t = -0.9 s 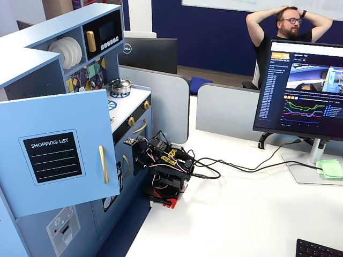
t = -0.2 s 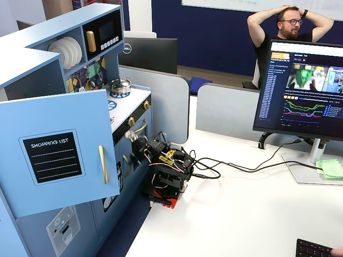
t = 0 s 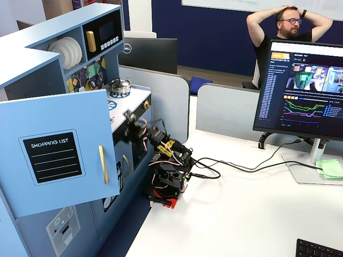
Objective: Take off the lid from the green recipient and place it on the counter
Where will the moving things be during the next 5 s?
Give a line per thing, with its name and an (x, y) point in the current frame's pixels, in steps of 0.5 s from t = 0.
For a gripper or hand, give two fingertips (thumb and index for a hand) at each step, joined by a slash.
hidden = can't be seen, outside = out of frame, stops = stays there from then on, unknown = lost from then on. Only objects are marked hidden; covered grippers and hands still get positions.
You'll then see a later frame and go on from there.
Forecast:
green lid: hidden hidden hidden hidden hidden (89, 86) (105, 88) (106, 104) (109, 106) stops
black robot gripper: (110, 146)/(113, 141) (97, 115)/(102, 107) (94, 110)/(100, 103) (96, 103)/(101, 97) (97, 97)/(101, 91) (98, 90)/(102, 85) (111, 93)/(117, 89) (111, 108)/(117, 104) (111, 109)/(120, 105) (108, 104)/(118, 99) (113, 145)/(117, 139)
operator's hand: outside outside outside outside outside outside outside (326, 178)/(316, 200) (333, 173)/(324, 197) outside outside

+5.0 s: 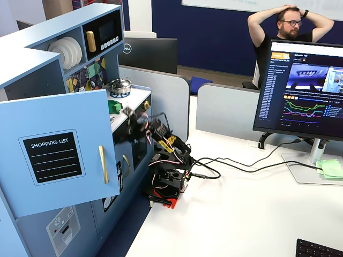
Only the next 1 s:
black robot gripper: (113, 145)/(117, 139) (135, 176)/(137, 173) (135, 177)/(137, 174)
hand on the left: (282, 11)/(294, 6) (282, 11)/(293, 7) (281, 18)/(290, 13)

